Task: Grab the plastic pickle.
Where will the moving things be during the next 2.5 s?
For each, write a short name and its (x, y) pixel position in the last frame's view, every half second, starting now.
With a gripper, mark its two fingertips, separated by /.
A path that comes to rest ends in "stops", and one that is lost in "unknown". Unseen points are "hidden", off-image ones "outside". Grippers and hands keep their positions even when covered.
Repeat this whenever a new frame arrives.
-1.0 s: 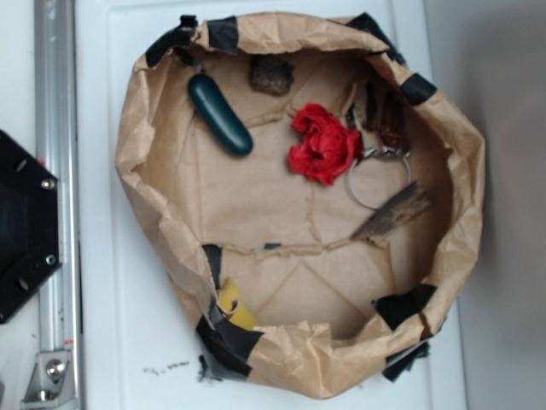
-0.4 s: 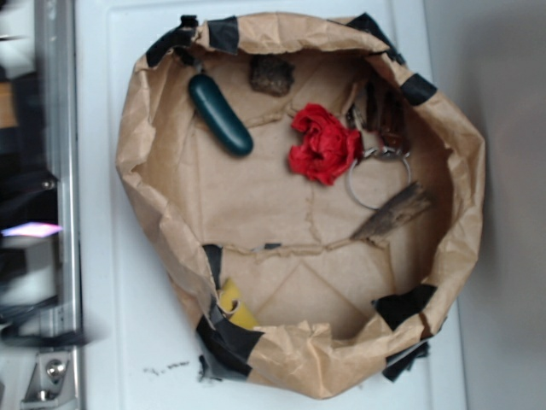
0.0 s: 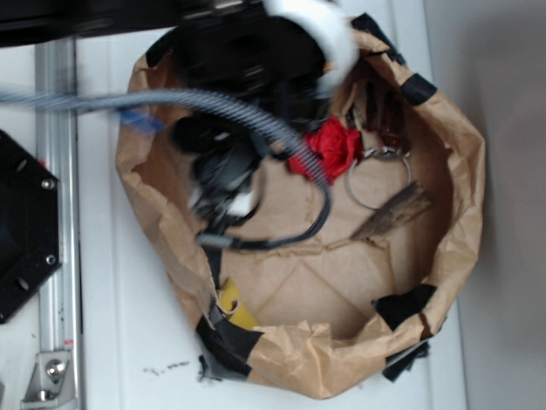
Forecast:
dark green plastic pickle: hidden hidden (221, 115) (246, 117) (286, 119) (317, 121)
black robot gripper: (229, 111)/(305, 115) (211, 102)/(280, 114) (200, 118)/(243, 120) (231, 120)/(259, 117) (267, 119)/(295, 122) (295, 118)/(324, 126)

